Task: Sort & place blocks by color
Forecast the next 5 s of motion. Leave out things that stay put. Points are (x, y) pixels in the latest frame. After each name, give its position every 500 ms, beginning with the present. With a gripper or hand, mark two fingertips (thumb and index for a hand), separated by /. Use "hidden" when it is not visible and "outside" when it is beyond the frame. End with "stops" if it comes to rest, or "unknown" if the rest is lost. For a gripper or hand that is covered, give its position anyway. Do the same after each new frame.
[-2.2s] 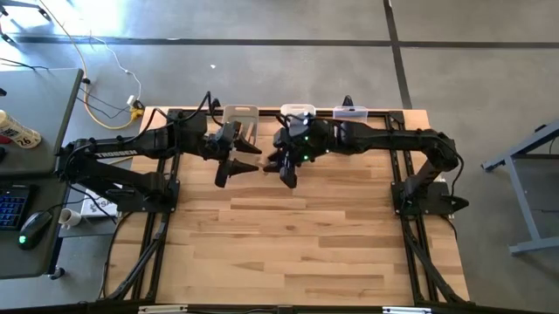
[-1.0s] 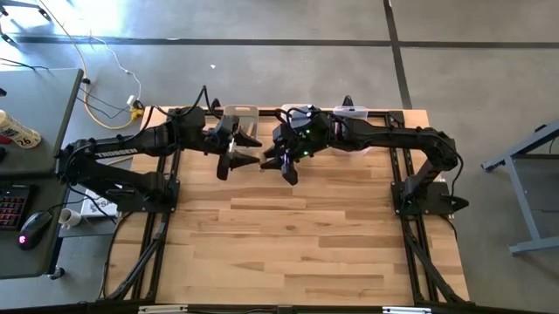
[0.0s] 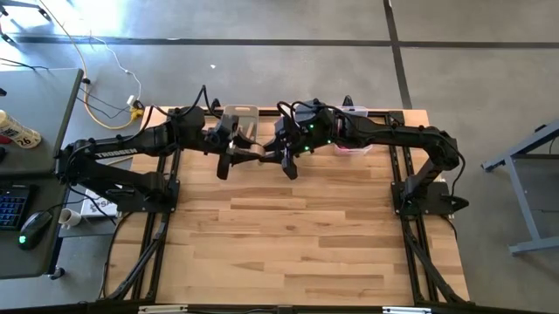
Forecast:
natural wooden block: (258, 150) (252, 143) (247, 135) hidden hidden hidden hidden hidden (236, 128) stops
robot's left gripper: (262, 147)/(261, 154) (261, 148)/(261, 154) (252, 138)/(253, 144) (243, 127)/(246, 131) (240, 129)/(243, 133) (237, 128)/(244, 136) (250, 127)/(254, 135) (248, 134)/(249, 146) (232, 162)/(230, 174) (216, 169)/(213, 179) (218, 168)/(215, 179)
robot's right gripper: (260, 160)/(260, 154) (260, 158)/(262, 148) (266, 149)/(271, 137) (274, 139)/(280, 128) (276, 139)/(283, 128) (276, 139)/(283, 128) (276, 140)/(283, 129) (278, 142)/(285, 132) (278, 142)/(285, 132) (280, 146)/(286, 135) (281, 147)/(288, 136)

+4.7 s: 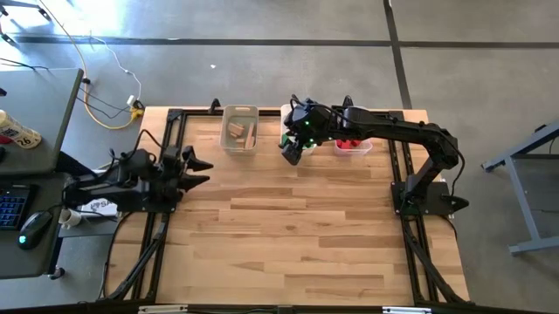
robot's left gripper: (214, 167)/(211, 178) (222, 170)/(219, 181) stops
robot's right gripper: (280, 146)/(286, 135) (281, 147)/(288, 136) (292, 146)/(298, 135) (314, 151)/(320, 142) (332, 155)/(335, 146) (344, 172)/(344, 163) (349, 179)/(348, 170) stops

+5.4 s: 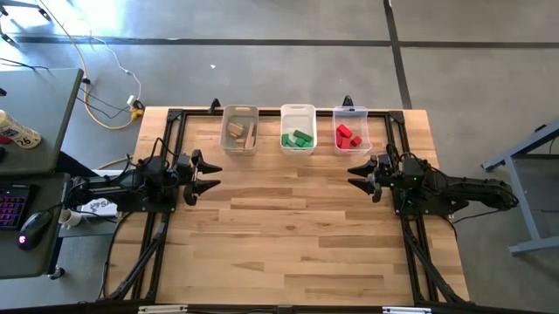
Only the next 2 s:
human hand: outside outside (5, 255)/(17, 246) (13, 231)/(29, 217) (15, 232)/(31, 218)

